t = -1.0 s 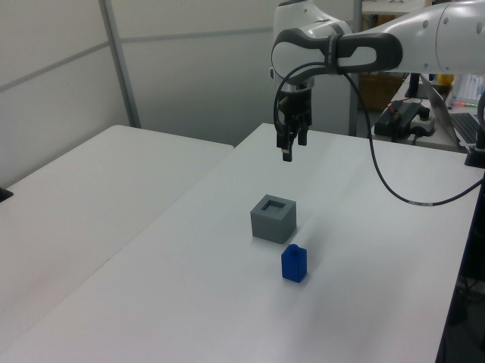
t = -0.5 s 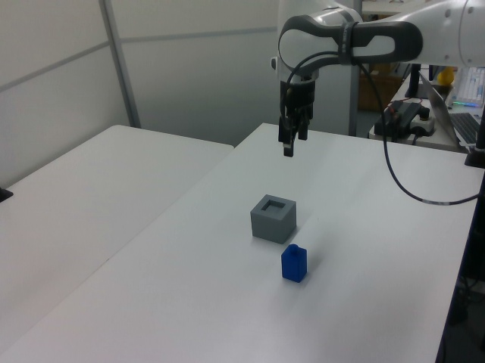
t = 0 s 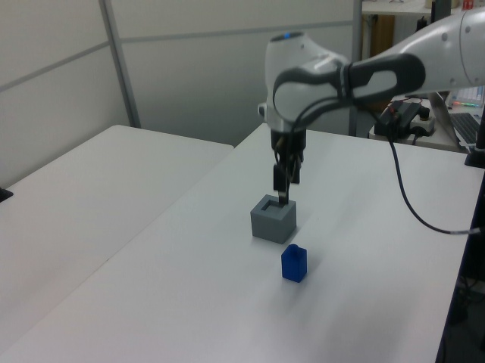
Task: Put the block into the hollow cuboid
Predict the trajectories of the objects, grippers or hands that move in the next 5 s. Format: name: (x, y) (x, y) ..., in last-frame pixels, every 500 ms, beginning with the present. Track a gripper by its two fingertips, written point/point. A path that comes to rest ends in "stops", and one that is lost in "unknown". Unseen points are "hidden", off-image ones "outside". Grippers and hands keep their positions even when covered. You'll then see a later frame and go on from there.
blue block: (294, 263) (294, 263) (294, 263) (294, 263) (292, 262) (278, 237) (268, 198) (272, 189) (274, 190) (275, 193) (276, 196)
gripper: (295, 184)/(284, 202) (304, 216)/(295, 237) (306, 229)/(298, 251) (300, 243)/(293, 265) (298, 252)/(294, 265) (288, 238)/(284, 251) (275, 186)/(268, 197) (282, 182)/(275, 192) (282, 182)/(275, 192) (283, 185)/(277, 195) (286, 189)/(280, 199)

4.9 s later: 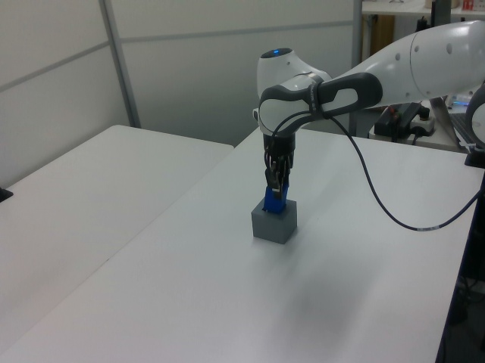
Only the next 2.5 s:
gripper: (285, 188)/(279, 198) (287, 189)/(280, 199) (287, 180)/(276, 198) (286, 161)/(272, 178) (292, 150)/(277, 166) (293, 148)/(278, 164)

